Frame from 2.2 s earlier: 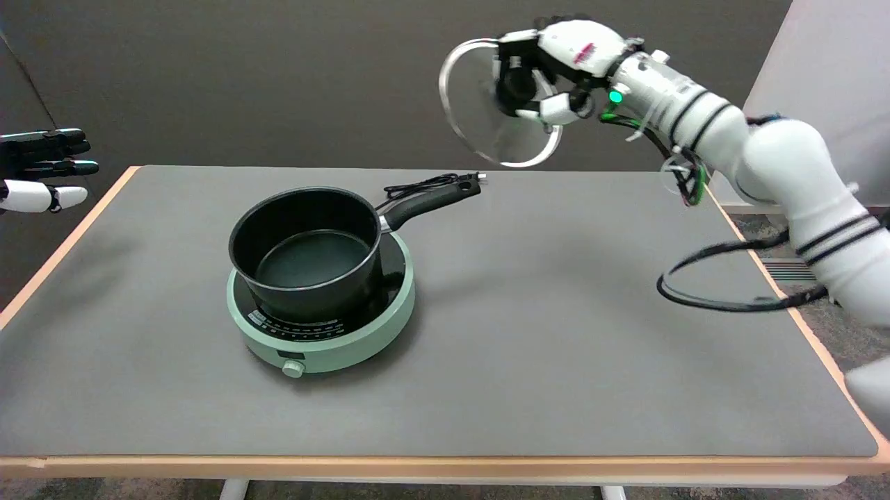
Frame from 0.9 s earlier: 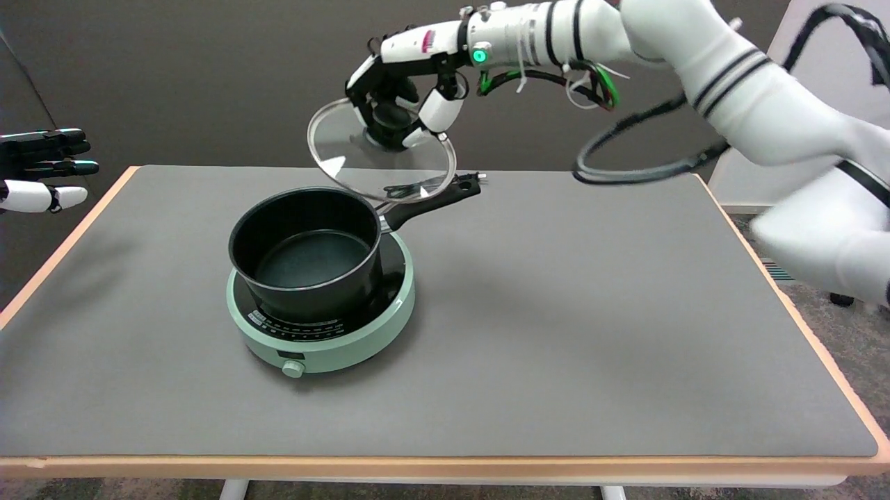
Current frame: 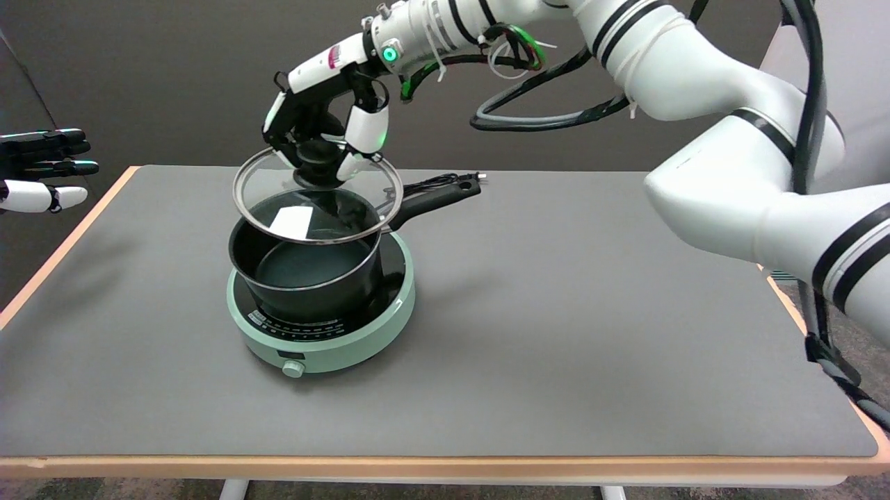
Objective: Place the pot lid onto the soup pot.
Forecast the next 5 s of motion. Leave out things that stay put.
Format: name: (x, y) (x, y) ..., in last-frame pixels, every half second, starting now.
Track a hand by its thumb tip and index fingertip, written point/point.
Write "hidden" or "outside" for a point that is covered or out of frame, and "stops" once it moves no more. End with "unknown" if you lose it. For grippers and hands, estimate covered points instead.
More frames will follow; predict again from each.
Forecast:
glass pot lid with black knob: (317, 193) (292, 214) (273, 240) (279, 235) (287, 231) (302, 233) (305, 235) (305, 236) (303, 238) stops
right robot hand: (341, 176)/(296, 167) (315, 197)/(268, 184) (293, 224)/(246, 211) (303, 220)/(255, 207) (313, 214)/(264, 203) (323, 201)/(275, 196) stops

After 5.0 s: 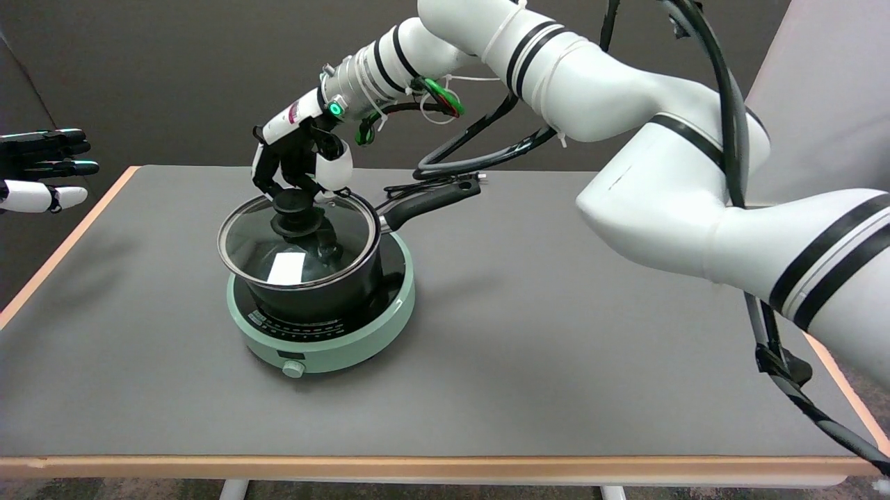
right robot hand: (320, 199)/(275, 196) (326, 191)/(285, 190) (326, 192)/(283, 191) (332, 168)/(292, 158) (339, 138)/(303, 115) (288, 136)/(251, 93) (234, 136)/(191, 83) (234, 165)/(193, 110) (234, 194)/(194, 136) (236, 217)/(197, 158) (245, 221)/(200, 163)

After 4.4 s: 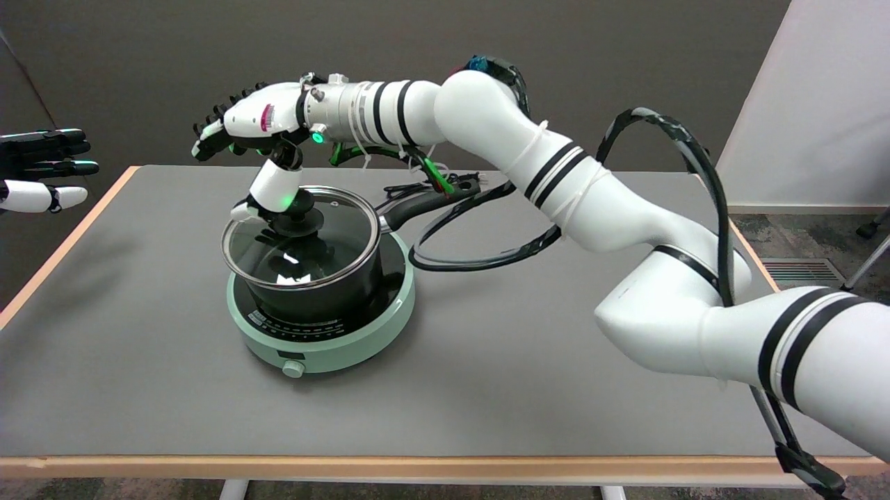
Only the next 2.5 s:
right robot hand: (234, 217)/(196, 157) (243, 220)/(199, 162) (253, 224)/(202, 168) (259, 226)/(205, 172) (256, 225)/(209, 173) (221, 186)/(201, 131)

